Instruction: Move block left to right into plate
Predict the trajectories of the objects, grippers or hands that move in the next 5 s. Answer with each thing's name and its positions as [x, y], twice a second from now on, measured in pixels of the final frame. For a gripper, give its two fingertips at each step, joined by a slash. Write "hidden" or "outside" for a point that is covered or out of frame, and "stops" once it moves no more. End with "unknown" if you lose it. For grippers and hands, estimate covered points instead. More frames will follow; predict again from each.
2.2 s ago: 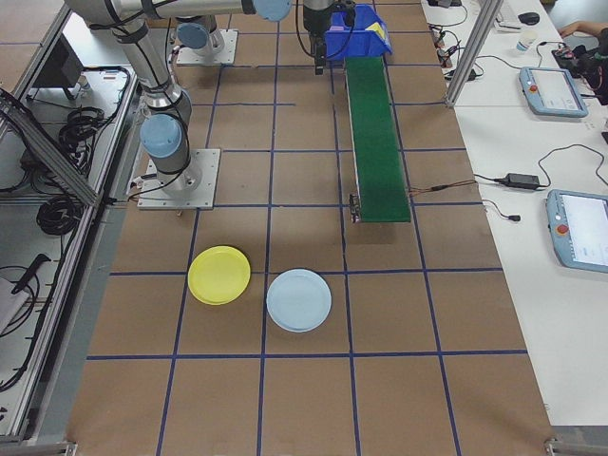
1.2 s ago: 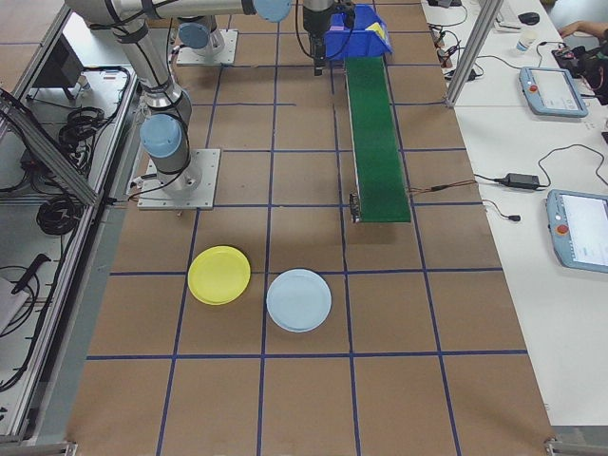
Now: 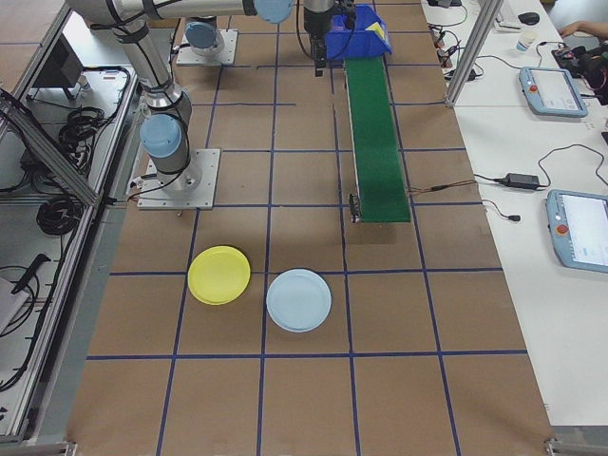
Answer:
robot's left gripper: [351, 7]/[351, 19] [344, 20]/[343, 31] [339, 29]/[337, 40] [340, 33]/[337, 42] [343, 29]/[342, 35] outside outside [372, 26]/[370, 34] [366, 39]/[364, 49] [367, 14]/[366, 26] outside/[370, 8]
robot's right gripper: [315, 56]/[319, 76] [315, 57]/[319, 76] [315, 56]/[319, 75] [315, 56]/[319, 75] [315, 56]/[318, 75] [315, 56]/[319, 75] [315, 57]/[319, 77] [318, 62]/[321, 81] [325, 78]/[326, 98] [332, 94]/[332, 115] [345, 126]/[347, 150]

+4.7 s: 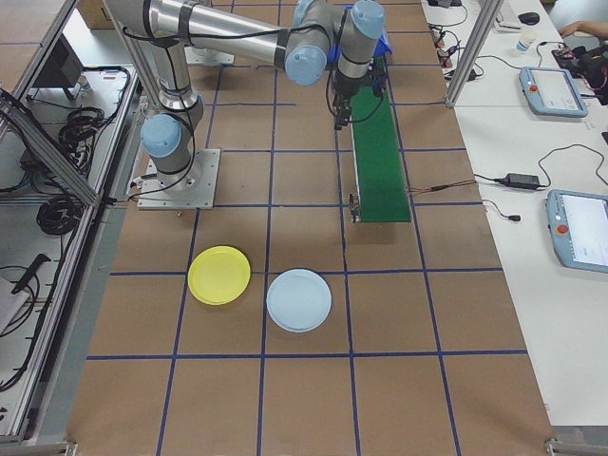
purple block: hidden [370, 76] [370, 81] [370, 87] [371, 93] [372, 98] [373, 104] hidden hidden hidden hidden
yellow block: hidden [367, 33] [367, 33] [367, 33] [367, 32] [370, 23] [375, 16] [375, 44] [374, 72] [375, 78] [377, 83]
robot's left gripper: [370, 0]/[369, 12] [373, 2]/[372, 13] [377, 16]/[377, 27] [372, 28]/[372, 38] [369, 36]/[369, 41] [375, 15]/[375, 20] [379, 11]/[377, 16] [375, 31]/[370, 40] [376, 30]/[371, 39] outside outside
robot's right gripper: [337, 107]/[338, 130] [355, 140]/[359, 164] [366, 154]/[371, 179] [374, 153]/[379, 177] [378, 147]/[381, 172] [379, 144]/[380, 170] [379, 144]/[381, 169] [380, 143]/[380, 169] [381, 141]/[380, 167] [383, 131]/[380, 156] [385, 123]/[381, 148]

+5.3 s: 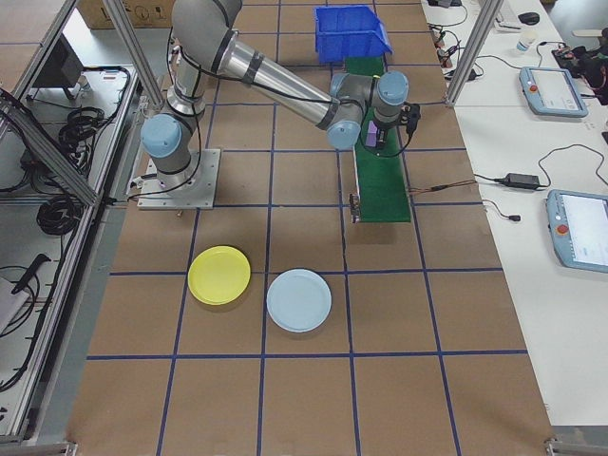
purple block: [375, 134] [376, 141] [377, 148] [374, 163] [371, 180] [355, 208] [329, 245] [303, 282] [297, 290] stops
yellow block: [377, 85] hidden hidden hidden hidden hidden hidden [383, 131] [384, 138] [386, 146] [387, 154]
robot's right gripper: [385, 121]/[380, 145] [384, 122]/[379, 146] [382, 143]/[379, 159] [381, 156]/[380, 164] [379, 165]/[380, 173] [356, 215]/[358, 224] [311, 255]/[314, 276] [299, 271]/[302, 300] [315, 245]/[318, 274] [353, 183]/[354, 208] [377, 149]/[371, 173]

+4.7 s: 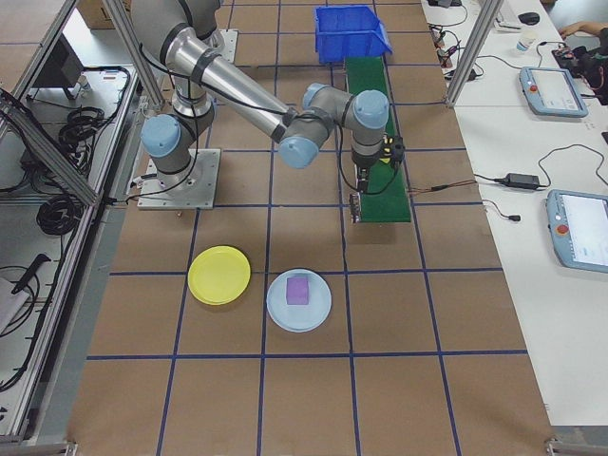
yellow block: [387, 150] [388, 157] [389, 164] [384, 171] [373, 178] [326, 206] [273, 236] [234, 257] [217, 267] [213, 274] [213, 275]
robot's right gripper: [364, 163]/[362, 189] [383, 144]/[374, 167] [394, 145]/[383, 166] [394, 163]/[390, 172] [379, 172]/[378, 181] [317, 203]/[316, 213] [268, 232]/[266, 243] [236, 248]/[232, 263] [226, 246]/[215, 273] [236, 243]/[224, 270] [276, 210]/[268, 235]

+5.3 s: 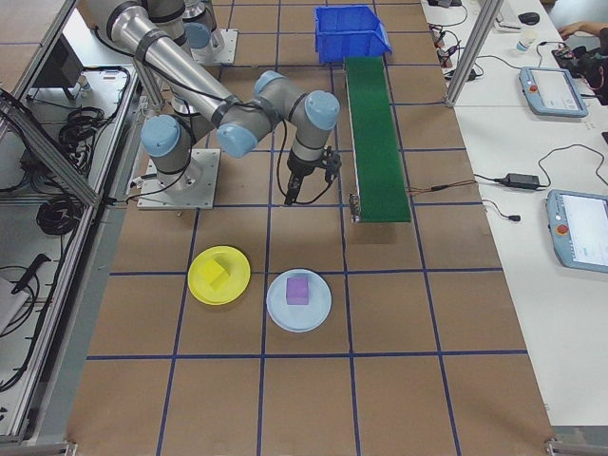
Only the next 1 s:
robot's right gripper: [293, 182]/[287, 205] [306, 114]/[301, 135] [308, 51]/[307, 71]

